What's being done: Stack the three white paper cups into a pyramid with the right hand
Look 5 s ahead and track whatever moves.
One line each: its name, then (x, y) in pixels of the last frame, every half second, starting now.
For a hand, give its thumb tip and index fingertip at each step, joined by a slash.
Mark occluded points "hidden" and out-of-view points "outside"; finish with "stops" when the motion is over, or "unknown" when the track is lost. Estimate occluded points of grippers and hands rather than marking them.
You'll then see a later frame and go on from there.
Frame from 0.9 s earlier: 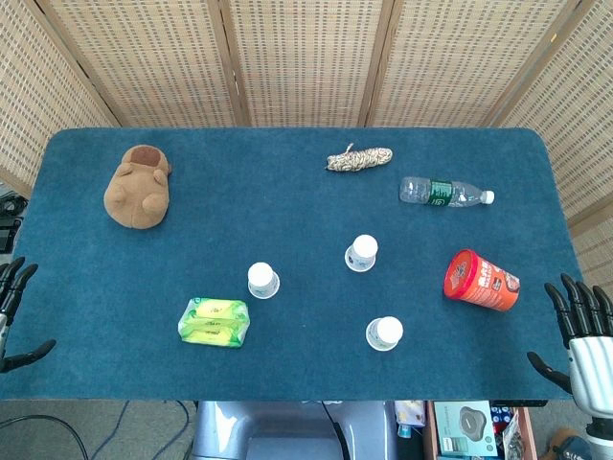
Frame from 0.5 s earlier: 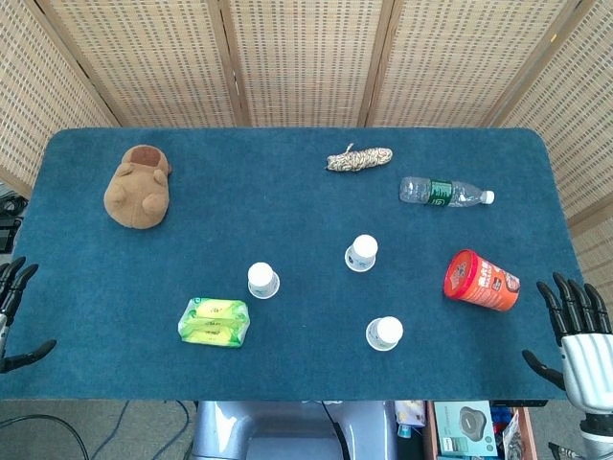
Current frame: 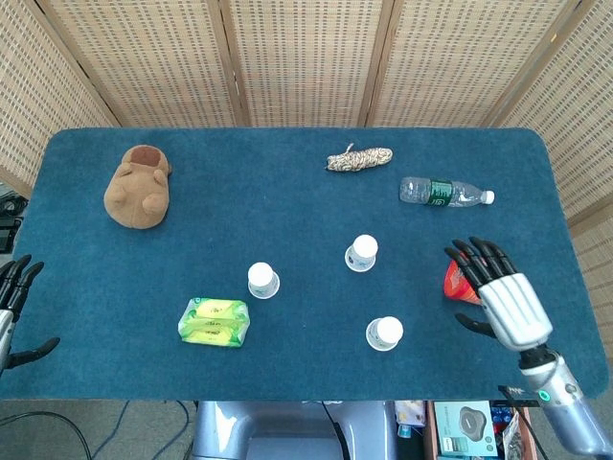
white paper cup: (361, 253) (361, 253) (361, 253) (363, 254) (344, 268) (329, 309) (336, 323) (347, 332) (351, 335) stops
left robot hand: (58, 339)/(43, 263) (59, 330)/(43, 254) (58, 325)/(43, 250) (61, 323)/(47, 248) stops
right robot hand: (456, 315)/(445, 249) (386, 281)/(368, 221) (367, 273)/(350, 228) (365, 266)/(357, 239) (350, 282)/(337, 251) (335, 323)/(313, 296) (342, 337)/(312, 310) (354, 345)/(322, 317) (358, 349)/(322, 318) (350, 343)/(308, 303) (321, 313)/(282, 265)

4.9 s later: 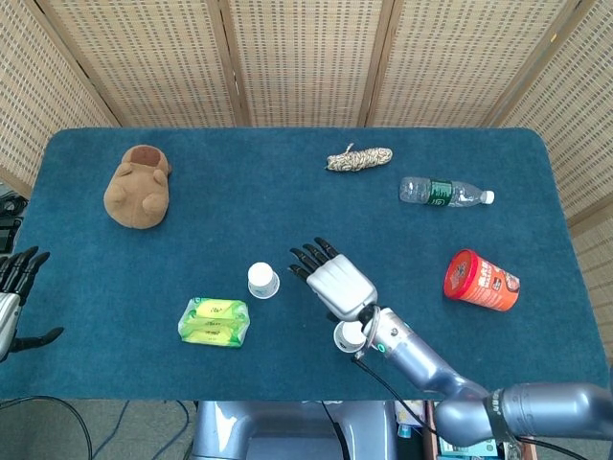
white paper cup: (262, 280) (262, 280) (262, 280) (262, 284) (268, 280) (331, 280) (375, 312) (388, 330) (385, 332) (382, 332) (379, 329)
left robot hand: (63, 329)/(49, 253) (58, 324)/(43, 248) (56, 321)/(39, 246) (56, 321)/(38, 245) (58, 321)/(42, 246) (61, 324)/(46, 249) (62, 327)/(48, 251) stops
right robot hand: (329, 315)/(289, 267) (291, 305)/(255, 258) (275, 300)/(243, 256) (273, 297)/(249, 263) (278, 290)/(259, 260) (342, 293)/(324, 261) (388, 326)/(368, 294) (401, 344)/(379, 312) (398, 344)/(377, 313) (396, 344)/(374, 313) (395, 346)/(360, 299)

